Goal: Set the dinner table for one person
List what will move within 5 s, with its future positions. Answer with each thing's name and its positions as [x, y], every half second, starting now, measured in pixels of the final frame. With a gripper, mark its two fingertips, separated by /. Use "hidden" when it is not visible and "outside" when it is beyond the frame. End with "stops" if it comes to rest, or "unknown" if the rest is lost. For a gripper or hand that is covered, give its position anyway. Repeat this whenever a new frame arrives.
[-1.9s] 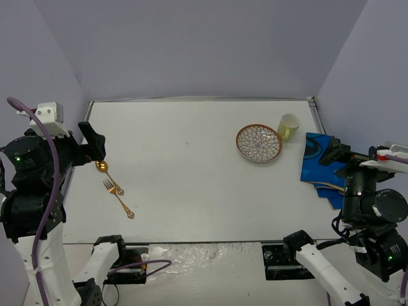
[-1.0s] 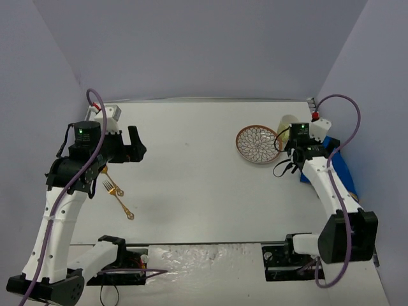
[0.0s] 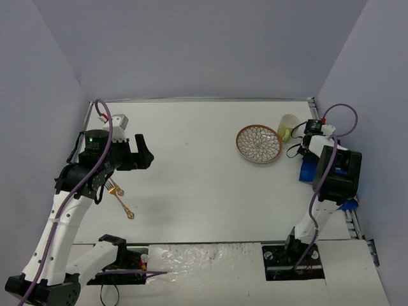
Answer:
blue Mickey Mouse placemat: [326, 171] [282, 136] [237, 101] [191, 160] [177, 176] [183, 168] [183, 168] [185, 169] stops
robot's left gripper: [129, 157]/[153, 156] [133, 152]/[157, 152] [129, 137]/[154, 138] [116, 161]/[142, 159] [112, 171]/[138, 166] [129, 171]/[152, 166] [145, 166]/[167, 165] [185, 158]/[204, 172] [200, 163]/[209, 176] [196, 165]/[202, 174] [196, 168]/[200, 174]
robot's right gripper: [307, 156]/[319, 162] [321, 145]/[323, 146] [248, 98]/[250, 98] [184, 174]/[186, 173] [177, 184]/[182, 179] [195, 152]/[202, 149] [204, 147]/[219, 143] [241, 146]/[264, 147] [254, 156]/[277, 160] stops

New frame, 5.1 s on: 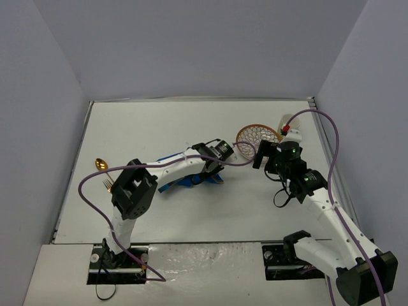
blue Mickey Mouse placemat: [187, 170] [188, 168] [183, 163] [180, 162] [179, 163] [178, 163] [178, 163] [178, 163] [177, 157] [175, 101] [177, 134]
robot's left gripper: [196, 168]/[200, 174] [198, 163]/[199, 164] [173, 130]/[173, 130] [169, 137]/[170, 137] [167, 137]/[168, 138] [167, 137]/[168, 137] [166, 137]/[167, 137] [166, 136]/[167, 136] [161, 133]/[162, 133] [121, 67]/[122, 67] [108, 100]/[109, 100]
robot's right gripper: [255, 158]/[278, 162] [253, 159]/[275, 163] [222, 161]/[242, 160] [206, 153]/[224, 154] [201, 160]/[218, 162] [202, 164]/[217, 166] [201, 165]/[214, 167] [203, 169]/[213, 170] [207, 168]/[209, 168] [219, 93]/[220, 93] [222, 137]/[224, 137]

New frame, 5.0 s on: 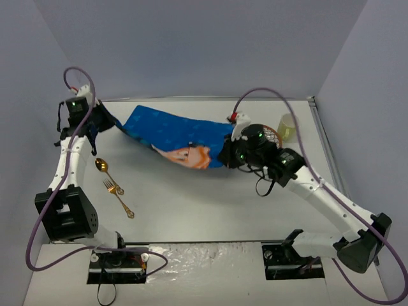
blue Mickey Mouse placemat: [177, 136] [177, 154] [173, 154] [168, 159] [163, 161] [164, 160] stops
robot's left gripper: [116, 120]/[117, 120] [117, 142]/[118, 141] [112, 129]/[113, 129] [102, 125]/[112, 121] [105, 133]/[123, 126] [145, 154]/[162, 151] [156, 153]/[173, 150] [155, 147]/[173, 144] [130, 133]/[155, 131] [118, 167]/[143, 165] [119, 172]/[144, 170]
robot's right gripper: [217, 158]/[218, 157] [208, 206]/[209, 206] [192, 204]/[193, 203] [181, 196]/[195, 189] [205, 166]/[220, 162] [208, 168]/[222, 165] [219, 167]/[233, 165] [223, 158]/[238, 158] [251, 140]/[274, 147] [268, 151]/[285, 164] [267, 154]/[276, 163]

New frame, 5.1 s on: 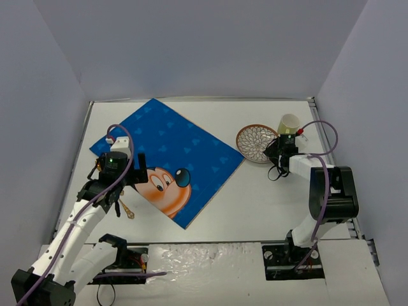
patterned plate with brown rim: [259, 143] [258, 140] [253, 142] [217, 130] [173, 144] [162, 149] stops
robot's right gripper: [267, 153]/[276, 162] [271, 153]/[272, 154] [273, 152]/[275, 154] [232, 126]/[234, 127] [190, 142]/[191, 142] [180, 146]/[181, 146] [180, 149]/[182, 149] [191, 137]/[208, 139] [276, 118]/[296, 125] [283, 133]/[297, 137] [284, 131]/[292, 133]

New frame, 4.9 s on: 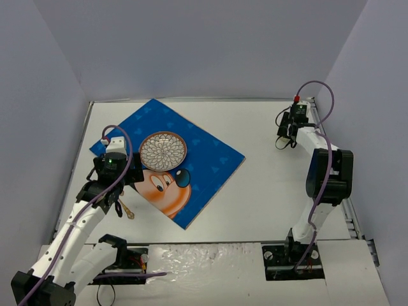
pale yellow mug: [288, 127] [288, 126] [255, 134] [228, 146] [226, 149] stops
robot's left gripper: [112, 173]/[137, 169] [112, 173]/[137, 170] [112, 173]/[137, 170] [112, 173]/[138, 170] [113, 173]/[138, 170] [113, 173]/[138, 170] [113, 173]/[138, 170] [104, 185]/[127, 174] [106, 204]/[124, 189] [112, 210]/[124, 198] [113, 203]/[116, 199]
robot's right gripper: [283, 133]/[292, 136] [285, 132]/[288, 132] [242, 131]/[245, 131] [226, 154]/[229, 153] [227, 156]/[230, 155] [225, 156]/[229, 155] [222, 161]/[237, 160] [224, 138]/[249, 137] [227, 147]/[251, 143] [227, 149]/[250, 145] [228, 151]/[251, 146]

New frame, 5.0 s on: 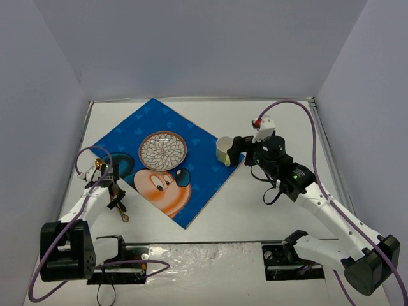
gold fork: [115, 201] [110, 195] [99, 147] [130, 132] [136, 134] stops
robot's left gripper: [113, 203]/[116, 199] [108, 201]/[108, 201] [102, 139]/[103, 139] [130, 132]/[130, 133] [138, 134]/[138, 135] [136, 136]/[137, 136] [136, 137]/[137, 137] [125, 128]/[139, 135] [96, 144]/[119, 135] [100, 175]/[115, 164] [104, 180]/[112, 174]
robot's right gripper: [228, 151]/[251, 146] [227, 153]/[251, 147] [229, 152]/[253, 144] [233, 142]/[258, 136] [227, 141]/[252, 135] [226, 140]/[251, 134] [226, 140]/[251, 135] [226, 140]/[251, 134] [238, 141]/[264, 135] [243, 153]/[268, 145] [246, 156]/[272, 149]

